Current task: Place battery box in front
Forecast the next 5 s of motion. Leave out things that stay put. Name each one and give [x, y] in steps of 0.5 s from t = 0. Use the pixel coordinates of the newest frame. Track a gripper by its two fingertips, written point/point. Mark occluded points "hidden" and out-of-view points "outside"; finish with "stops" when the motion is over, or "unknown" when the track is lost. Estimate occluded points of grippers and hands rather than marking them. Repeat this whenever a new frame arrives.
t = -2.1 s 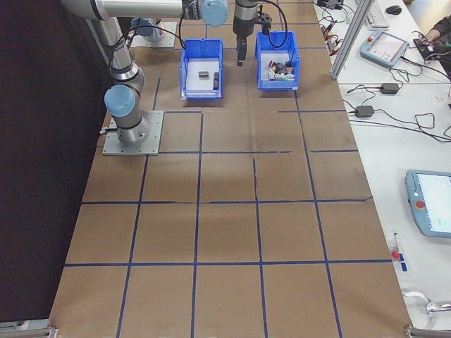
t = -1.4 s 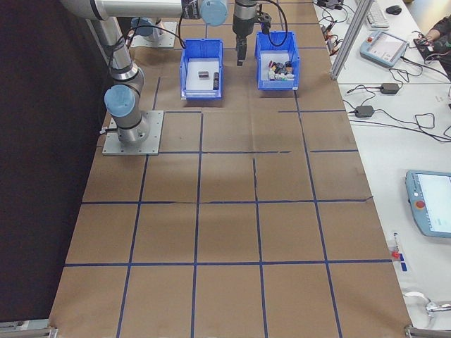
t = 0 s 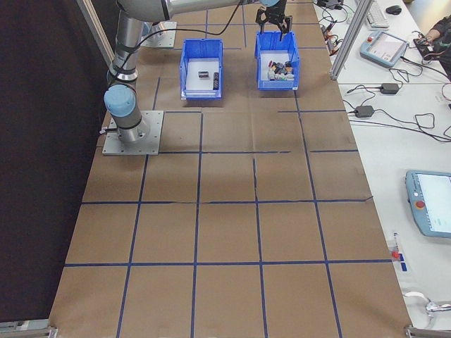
blue bin with dark batteries: [202, 69] [202, 69] [202, 69] [202, 69] [202, 69] [202, 69] [201, 69] [202, 66] [206, 58] [218, 45] [236, 43]
blue bin with colorful buttons: [277, 61] [277, 61] [277, 61] [277, 61] [277, 61] [277, 61] [279, 59] [284, 58] [297, 58] [296, 77] [284, 91]
robot's left gripper: outside/[229, 2] [191, 10]/[207, 15] [178, 25]/[195, 28] [175, 40]/[192, 43] [176, 51]/[192, 52] [176, 55]/[192, 56] [183, 60]/[184, 60] [184, 59]/[184, 59] [192, 44]/[192, 44] [205, 32]/[205, 32] [218, 29]/[218, 29]
robot's right gripper: [263, 35]/[281, 41] [258, 33]/[276, 37] [253, 38]/[270, 39] [254, 43]/[270, 43] [251, 52]/[267, 52] [257, 55]/[265, 55] [262, 53]/[262, 53] [267, 47]/[267, 47] [276, 49]/[276, 49] [276, 65]/[276, 65] [261, 86]/[261, 86]

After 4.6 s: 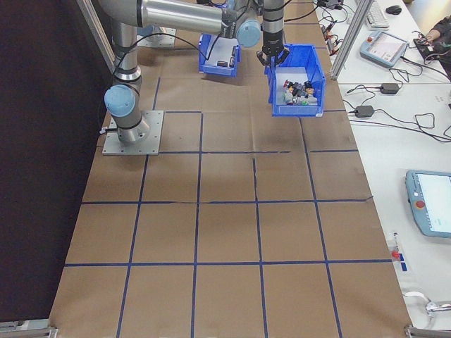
blue bin with dark batteries: [221, 43] [240, 43] [259, 42] [274, 46] [281, 53] [283, 60] [283, 63] [281, 64] stops
blue bin with colorful buttons: [295, 81] [281, 94] [267, 106] [257, 114] [253, 116] [247, 116] [239, 113] [229, 110] [220, 107] [220, 99] [218, 91]
robot's left gripper: [207, 31]/[207, 31] [222, 29]/[222, 29] [245, 30]/[245, 30] [257, 37]/[257, 37] [261, 43]/[261, 43] [262, 50]/[266, 49] [260, 52]/[272, 51] [260, 45]/[273, 43] [253, 32]/[268, 31] [245, 10]/[258, 14] outside/[251, 4]
robot's right gripper: [274, 69]/[274, 69] [257, 89]/[257, 89] [239, 100]/[239, 100] [233, 105]/[233, 105] [232, 108]/[232, 108] [227, 108]/[227, 108] [220, 107]/[220, 107] [210, 104]/[210, 104] [200, 99]/[200, 99] [200, 91]/[200, 91] [198, 81]/[198, 81]

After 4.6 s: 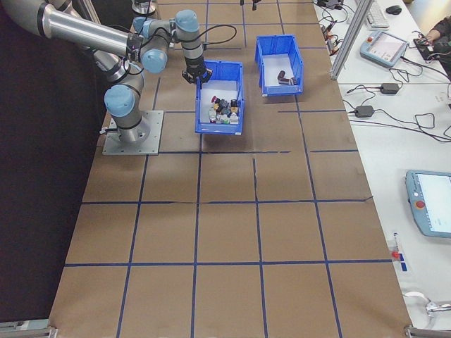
blue bin with colorful buttons: [220, 97] [217, 89] [217, 82] [219, 78] stops
robot's left gripper: [244, 7]/[256, 12] outside/[250, 1] outside outside outside stops
robot's right gripper: [201, 89]/[201, 89] [198, 80]/[198, 80] [199, 72]/[199, 72] [202, 69]/[202, 69] [192, 67]/[209, 67] [193, 67]/[210, 66] [197, 59]/[215, 59] [215, 54]/[229, 63] [240, 51]/[242, 65] [249, 50]/[246, 65] [249, 52]/[246, 66]

